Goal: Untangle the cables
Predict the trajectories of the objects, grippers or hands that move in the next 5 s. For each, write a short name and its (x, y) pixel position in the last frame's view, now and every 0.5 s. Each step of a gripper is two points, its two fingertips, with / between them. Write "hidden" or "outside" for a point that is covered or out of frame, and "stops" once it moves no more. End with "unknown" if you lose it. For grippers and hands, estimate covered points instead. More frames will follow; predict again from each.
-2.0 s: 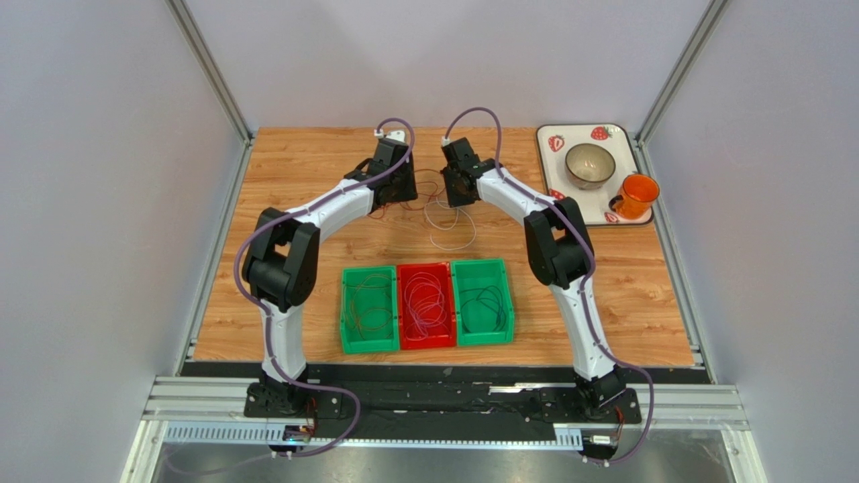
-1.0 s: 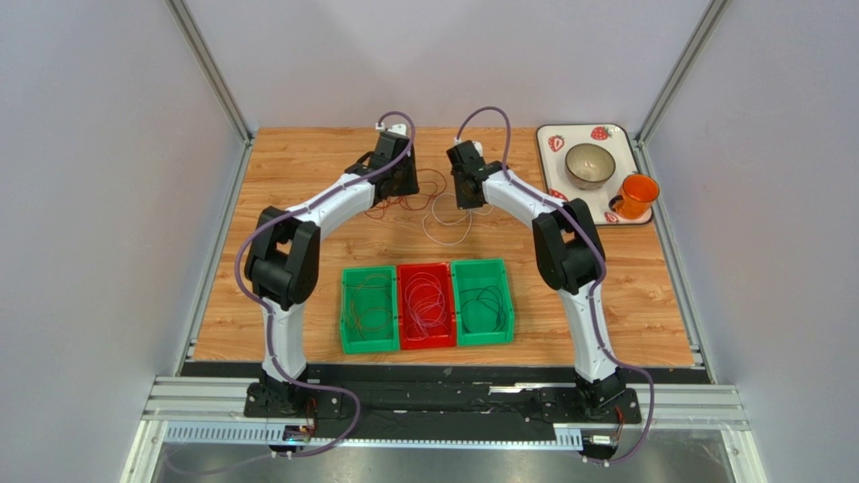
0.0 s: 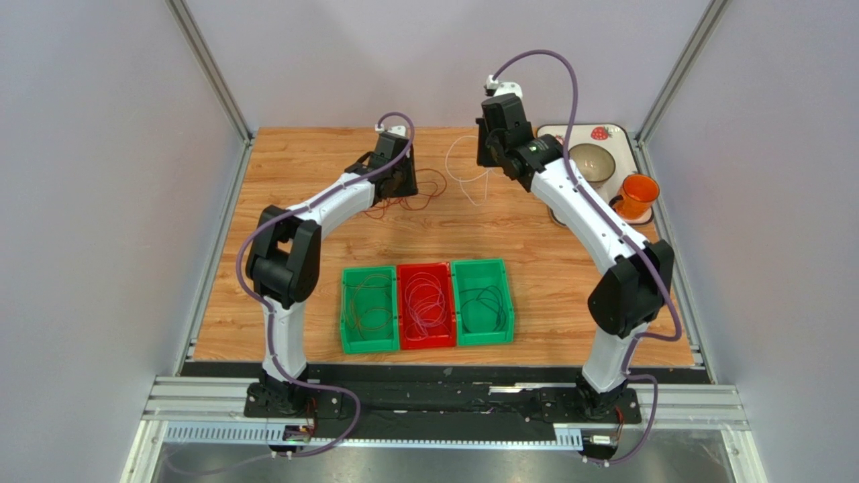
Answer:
white cable: (467, 170) (485, 189) (499, 210) (513, 235) (519, 248) (519, 248) (519, 248) (519, 248) (519, 248) (518, 246) (515, 236)
robot's right gripper: (487, 152)/(487, 152) (499, 166)/(499, 166) (512, 180)/(512, 180) (512, 194)/(512, 194) (510, 219)/(544, 225) (531, 240)/(556, 250) (533, 246)/(552, 253) (538, 250)/(549, 254) (541, 252)/(544, 254) (542, 253)/(542, 253) (543, 238)/(543, 238)

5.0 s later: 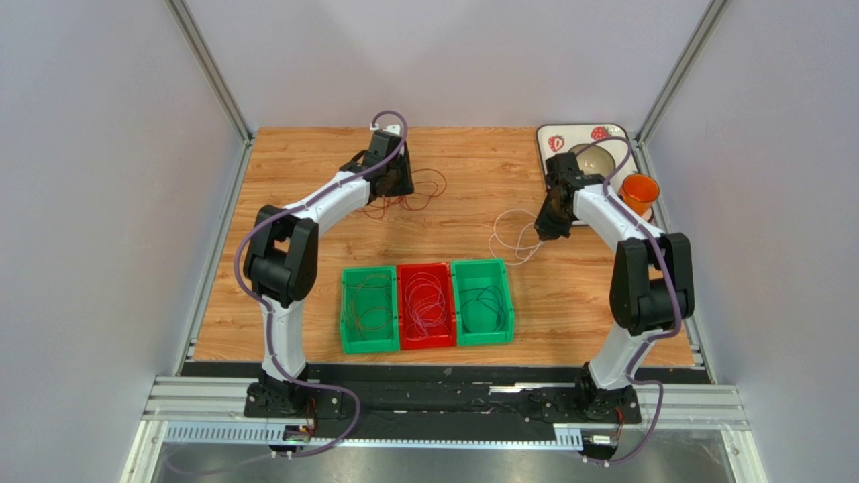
white cable: (515, 237) (510, 211) (502, 222) (492, 243) (482, 271) (489, 282) (485, 292) (476, 299) stops
robot's left gripper: (404, 189)/(411, 188) (392, 202)/(416, 198) stops
robot's right gripper: (543, 238)/(543, 238) (538, 209)/(538, 209) (532, 208)/(532, 208) (512, 249)/(512, 249) (506, 269)/(506, 269) (514, 277)/(514, 277) (506, 287)/(506, 287) (484, 297)/(484, 297) (483, 301)/(483, 301) (475, 264)/(488, 263) (480, 262)/(487, 261)

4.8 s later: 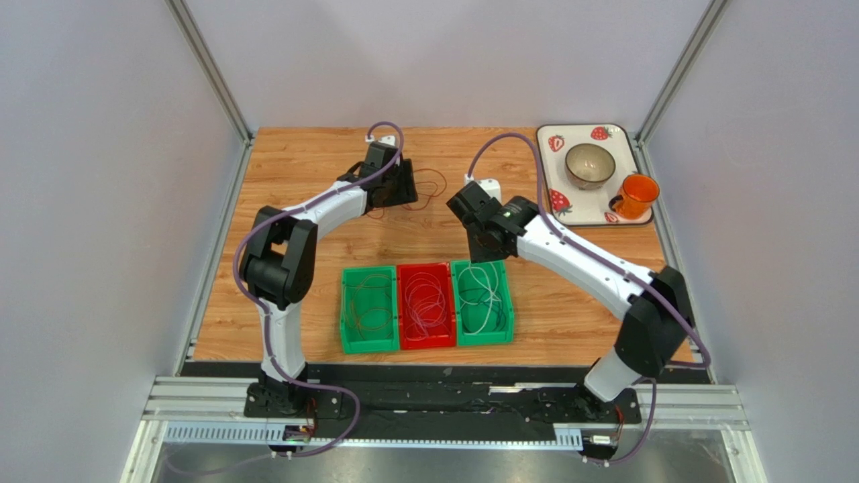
red cable: (397, 197) (397, 197) (397, 197) (397, 197) (397, 197) (397, 198) (389, 196) (367, 196) (357, 198) (389, 202) (405, 208)
red cable: (412, 193) (412, 193) (412, 193) (412, 193) (412, 193) (411, 196) (402, 199) (381, 196) (370, 194) (399, 200) (418, 205)
robot's left gripper: (396, 199)/(415, 196) (395, 199)/(415, 196) (398, 165)/(412, 164) (394, 180)/(408, 180) (398, 173)/(412, 172) (403, 182)/(403, 182) (402, 168)/(402, 168) (361, 143)/(361, 143) (344, 189)/(344, 189) (396, 197)/(396, 197) (402, 189)/(402, 189)
robot's right gripper: (481, 256)/(489, 255) (483, 282)/(489, 281) (476, 184)/(495, 185) (487, 204)/(500, 207) (480, 205)/(493, 207) (481, 206)/(493, 209) (466, 203)/(478, 206) (454, 205)/(466, 208) stops

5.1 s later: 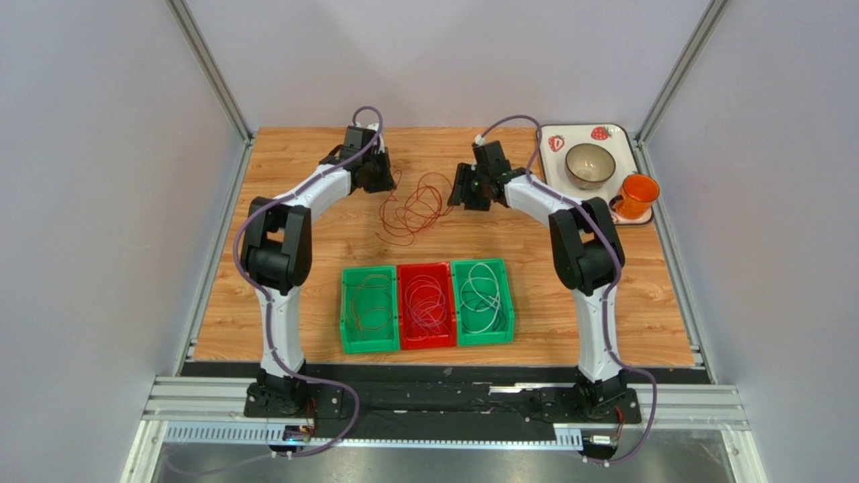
red cable: (407, 209) (406, 209) (405, 209) (403, 208) (400, 197) (400, 150) (388, 146) (383, 175) (390, 213) (397, 243) (419, 275)
red cable: (421, 207) (418, 208) (417, 208) (415, 208) (417, 205) (419, 202) (423, 204) (431, 205) (447, 201) stops
robot's left gripper: (396, 188)/(396, 188) (395, 188)/(395, 188) (394, 189)/(394, 189) (393, 189)/(393, 189) (389, 164)/(389, 164) (379, 69)/(379, 69) (352, 52)/(352, 52) (374, 106)/(374, 106) (397, 166)/(397, 166) (405, 189)/(405, 189) (437, 235)/(437, 235)
robot's right gripper: (449, 204)/(464, 207) (440, 210)/(453, 211) (435, 207)/(451, 209) (428, 204)/(442, 205) (438, 206)/(441, 206) (439, 205)/(442, 206) (442, 205)/(443, 206) (444, 205)/(444, 205) (473, 201)/(473, 201) stops

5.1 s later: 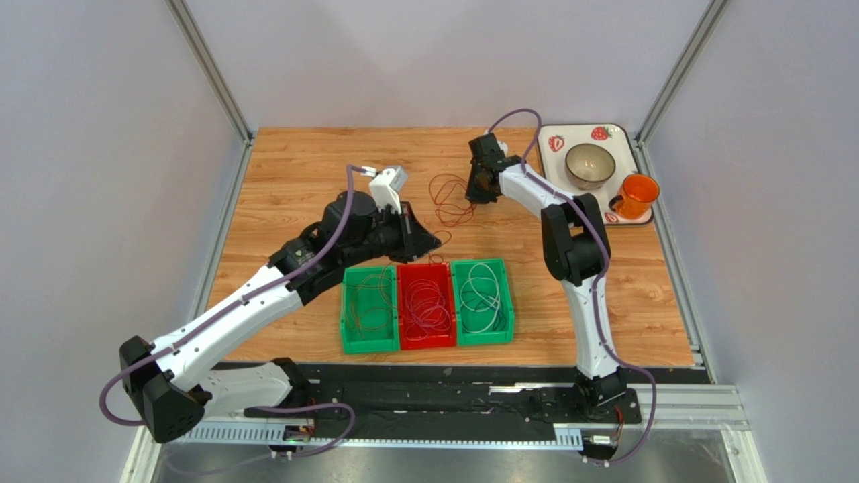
red cable: (428, 284) (428, 297) (427, 307) (427, 314) (427, 306) stops
robot's left gripper: (440, 242)/(440, 242) (440, 265)/(440, 265) (443, 282)/(443, 282) (431, 288)/(431, 288) (441, 269)/(441, 269) (430, 268)/(439, 268) (413, 259)/(428, 259) (379, 296)/(394, 296) (395, 301)/(395, 301) (415, 282)/(415, 282) (429, 288)/(429, 288)

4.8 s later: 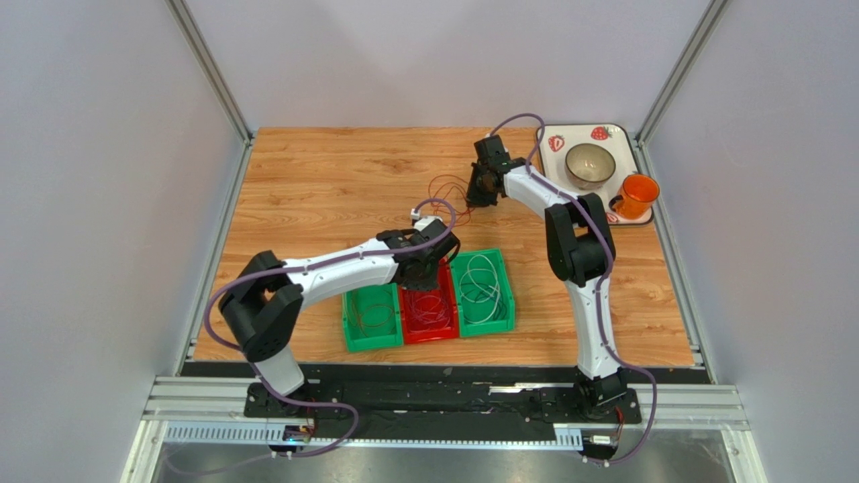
red cable: (451, 201) (451, 202) (455, 208) (460, 197) (447, 171) (433, 173) (432, 186) (436, 173) (432, 164) (425, 199) (425, 226)
robot's left gripper: (425, 287)/(425, 287) (428, 279)/(429, 279) (412, 263)/(437, 267) (412, 252)/(435, 255) (405, 239)/(425, 241) (419, 240)/(435, 243) (428, 228)/(441, 231) (419, 224)/(434, 230) (370, 225)/(393, 226) (363, 225)/(384, 223) (364, 225)/(384, 223)
robot's right gripper: (469, 205)/(469, 205) (469, 205)/(469, 205) (471, 209)/(471, 209) (480, 192)/(480, 192) (463, 145)/(463, 145) (455, 128)/(455, 128) (454, 131)/(454, 131) (455, 127)/(455, 127) (458, 91)/(458, 91) (450, 123)/(450, 123) (447, 158)/(447, 158)

